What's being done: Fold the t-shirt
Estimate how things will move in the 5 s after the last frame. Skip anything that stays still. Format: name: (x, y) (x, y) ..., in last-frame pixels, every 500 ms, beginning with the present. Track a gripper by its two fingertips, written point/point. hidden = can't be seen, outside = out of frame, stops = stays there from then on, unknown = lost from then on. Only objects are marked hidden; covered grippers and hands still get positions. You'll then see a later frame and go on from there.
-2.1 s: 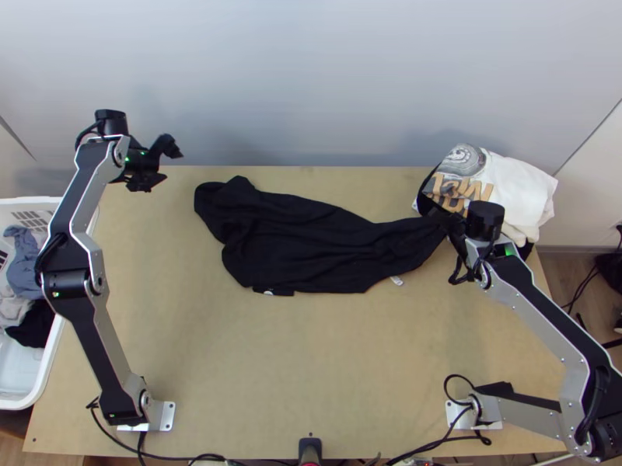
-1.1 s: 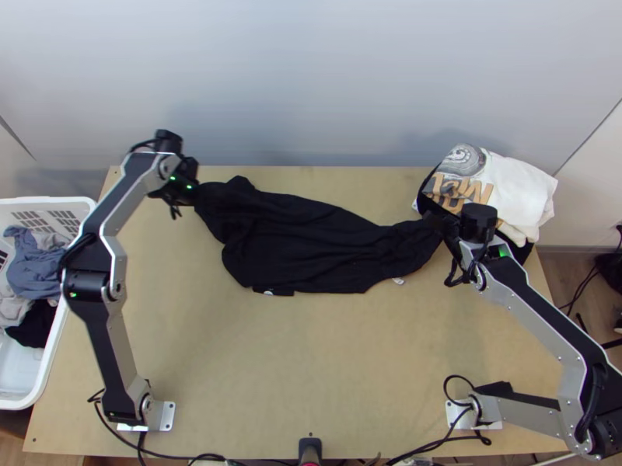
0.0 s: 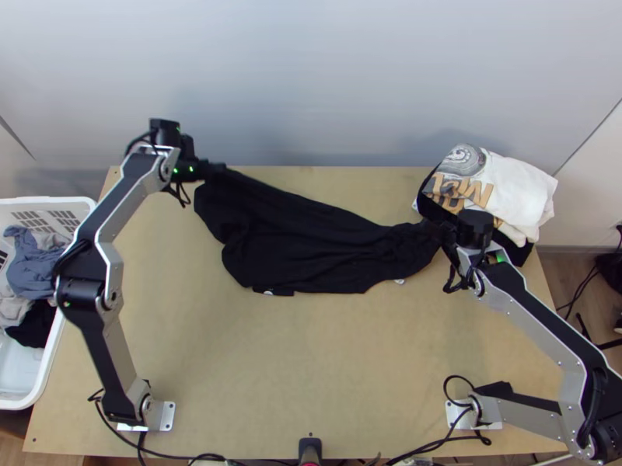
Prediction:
black t-shirt: (305, 241) (302, 238) (302, 237) (301, 237) (301, 237) (301, 237) (301, 237) (302, 235) (309, 212) (316, 186) (322, 157)
robot's left gripper: (211, 169)/(211, 169) (229, 155)/(229, 155) (245, 154)/(250, 153) (230, 164)/(255, 161) (228, 172)/(246, 171) (227, 171)/(241, 169) (228, 174)/(242, 172) (240, 168)/(240, 168) (194, 125)/(194, 125) (123, 100)/(123, 100) (81, 76)/(81, 76)
robot's right gripper: (441, 223)/(441, 223) (438, 228)/(438, 228) (434, 229)/(434, 229) (432, 228)/(432, 228) (431, 227)/(431, 227) (432, 227)/(432, 227) (432, 227)/(432, 227) (436, 226)/(436, 226) (459, 180)/(459, 180) (523, 121)/(523, 121) (550, 66)/(551, 66)

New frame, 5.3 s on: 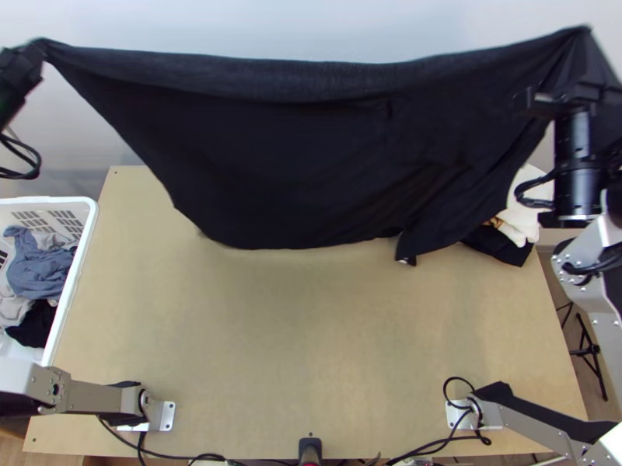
black t-shirt: (326, 141) (333, 151) (328, 233) (315, 314) (302, 321) (301, 307) (303, 287) (302, 277) (301, 274) stops
robot's left gripper: (48, 44)/(48, 44) outside outside (9, 210)/(9, 210) (131, 229)/(131, 229) (157, 198)/(157, 198) (169, 178)/(169, 178) (169, 169)/(169, 169) (166, 165)/(166, 165) (174, 172)/(174, 172) (163, 196)/(163, 196)
robot's right gripper: (581, 18)/(581, 18) outside outside outside (441, 221)/(441, 221) (421, 181)/(421, 181) (414, 158)/(414, 158) (410, 152)/(410, 152) (404, 144)/(404, 144) (400, 155)/(400, 155) (403, 183)/(403, 183)

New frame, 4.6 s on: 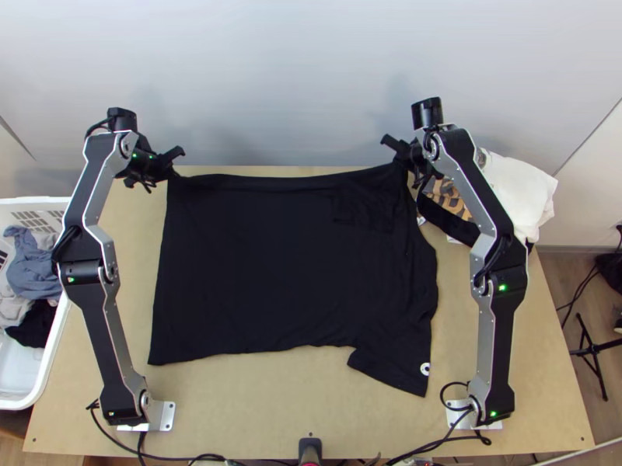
black t-shirt: (299, 269) (298, 274) (297, 280) stops
robot's left gripper: (175, 177)/(175, 177) (160, 198)/(160, 198) (153, 203)/(153, 203) (157, 217)/(157, 217) (142, 237)/(169, 227) (141, 239)/(171, 233) (150, 262)/(181, 259) (151, 270)/(183, 268) (150, 271)/(183, 269) (149, 274)/(182, 272) (135, 290)/(166, 295)
robot's right gripper: (399, 162)/(399, 162) (405, 185)/(405, 185) (418, 199)/(418, 199) (420, 215)/(420, 215) (405, 225)/(437, 232) (414, 248)/(453, 257) (417, 325)/(455, 335) (415, 350)/(438, 356) (419, 354)/(436, 358) (420, 357)/(429, 359) (418, 355)/(418, 355)

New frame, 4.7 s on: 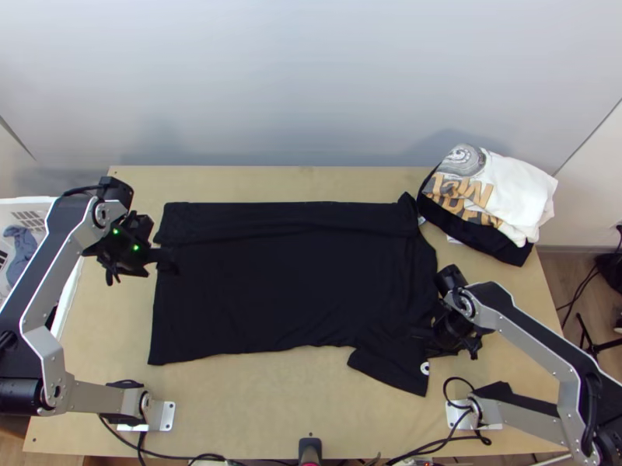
black t-shirt: (297, 282) (297, 282) (297, 282) (297, 281) (298, 280) (299, 278) (300, 276) (300, 268) (299, 258) (297, 248) (296, 242)
robot's left gripper: (146, 278)/(178, 279) (124, 307)/(153, 315) (129, 354)/(156, 364) (144, 363)/(153, 365) (151, 361)/(151, 361) (148, 349)/(148, 349) (151, 339)/(151, 339) (147, 309)/(147, 309) (142, 291)/(142, 291) (141, 271)/(141, 271) (151, 243)/(151, 243)
robot's right gripper: (420, 357)/(422, 357) (418, 356)/(418, 356) (416, 355)/(416, 355) (417, 355)/(417, 355) (413, 343)/(414, 343) (428, 341)/(428, 341) (433, 336)/(433, 336) (433, 313)/(433, 313) (444, 277)/(445, 277) (443, 253)/(443, 254) (434, 225)/(435, 225)

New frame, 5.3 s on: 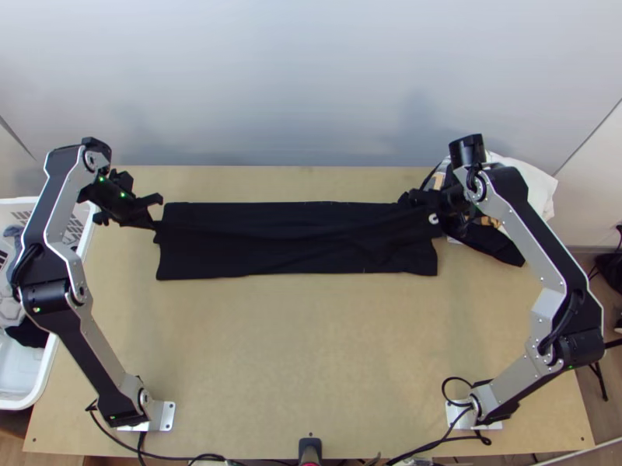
black t-shirt: (295, 239) (295, 238) (294, 237) (294, 237) (294, 237) (296, 237) (277, 239) (236, 243) (234, 244) (265, 242) (282, 241)
robot's left gripper: (154, 229)/(154, 229) (152, 217)/(158, 215) (127, 197)/(151, 184) (132, 228)/(151, 215) (153, 240)/(172, 230) (178, 247)/(192, 242) (163, 244)/(164, 244) (96, 251)/(96, 251) (140, 225)/(140, 224) (228, 210)/(229, 210) (287, 212)/(288, 212)
robot's right gripper: (430, 209)/(430, 209) (422, 188)/(428, 189) (424, 148)/(463, 156) (453, 135)/(472, 162) (474, 123)/(482, 157) (486, 117)/(491, 154) (493, 119)/(497, 156) (492, 128)/(499, 161) (480, 147)/(493, 175) (468, 157)/(485, 184) (433, 182)/(454, 204)

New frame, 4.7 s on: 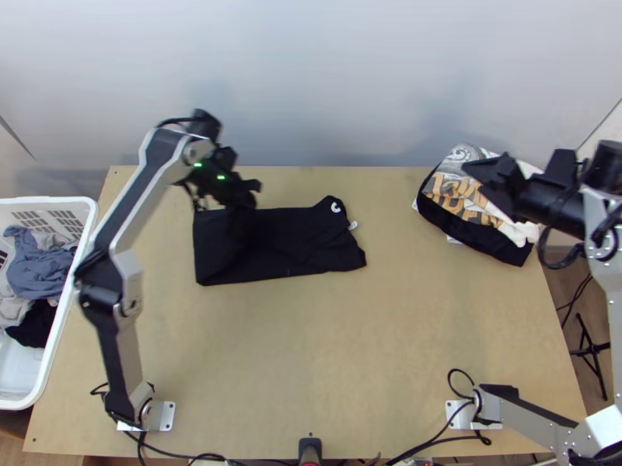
black t-shirt: (278, 242) (285, 241) (290, 241) stops
robot's left gripper: (256, 209)/(256, 209) (301, 211)/(302, 211) (318, 218)/(337, 217) (318, 188)/(344, 182) (266, 219)/(294, 214) (224, 195)/(254, 189) (183, 188)/(211, 178) (178, 190)/(207, 179) (176, 191)/(205, 180) (174, 194)/(202, 184) (172, 198)/(200, 187)
robot's right gripper: (456, 164)/(475, 189) (422, 195)/(444, 215) (409, 210)/(434, 227) (391, 226)/(418, 239) (376, 223)/(409, 226) (336, 218)/(361, 189) (295, 214)/(304, 200) (291, 223)/(299, 211) (298, 224)/(305, 216) (313, 204)/(316, 201) (341, 178)/(351, 169)

